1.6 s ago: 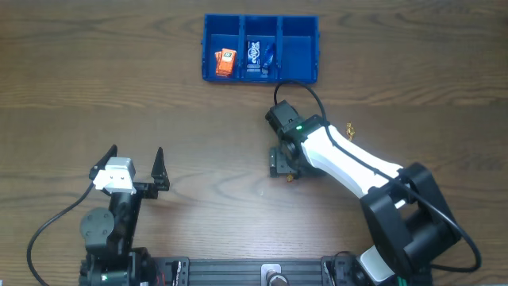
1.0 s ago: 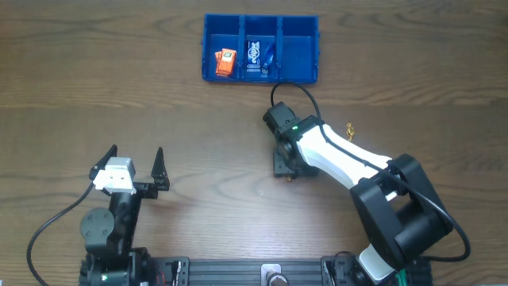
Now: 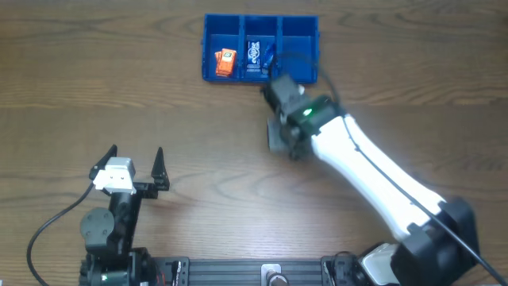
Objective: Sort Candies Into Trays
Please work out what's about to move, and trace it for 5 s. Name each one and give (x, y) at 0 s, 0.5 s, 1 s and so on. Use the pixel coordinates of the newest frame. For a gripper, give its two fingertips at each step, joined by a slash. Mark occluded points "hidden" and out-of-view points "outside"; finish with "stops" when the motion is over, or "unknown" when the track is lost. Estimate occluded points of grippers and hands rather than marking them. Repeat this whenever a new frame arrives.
robot's right gripper: (282, 138)/(288, 138) (298, 36)/(304, 37) (299, 35)/(305, 36) (290, 39)/(317, 41) (302, 88)/(333, 89) (307, 127)/(335, 130) (308, 129)/(330, 131) (316, 133)/(324, 134) (316, 132)/(321, 132) (301, 59)/(307, 59) (296, 35)/(302, 35)

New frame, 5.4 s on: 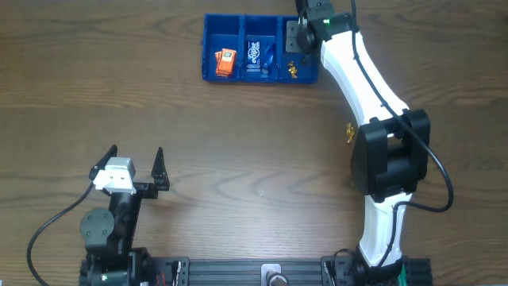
robot's right gripper: (297, 38)/(307, 38) (295, 57)/(319, 58) (341, 95)/(373, 99) (339, 129)/(368, 134) (337, 129)/(365, 133) (339, 127)/(359, 130) (341, 126)/(358, 129) (346, 128)/(352, 129) (332, 115)/(337, 116) (301, 19)/(307, 19) (297, 34)/(303, 34)

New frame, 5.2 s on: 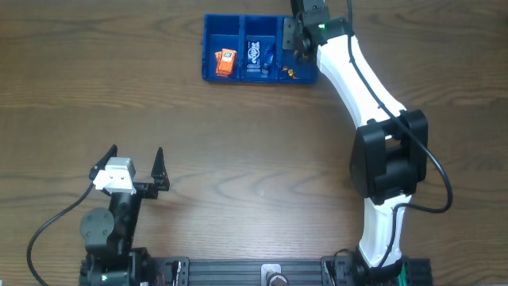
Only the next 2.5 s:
robot's right gripper: (295, 32)/(306, 32) (294, 36)/(315, 36) (354, 69)/(405, 72) (358, 136)/(402, 137) (352, 141)/(395, 141) (350, 145)/(392, 144)

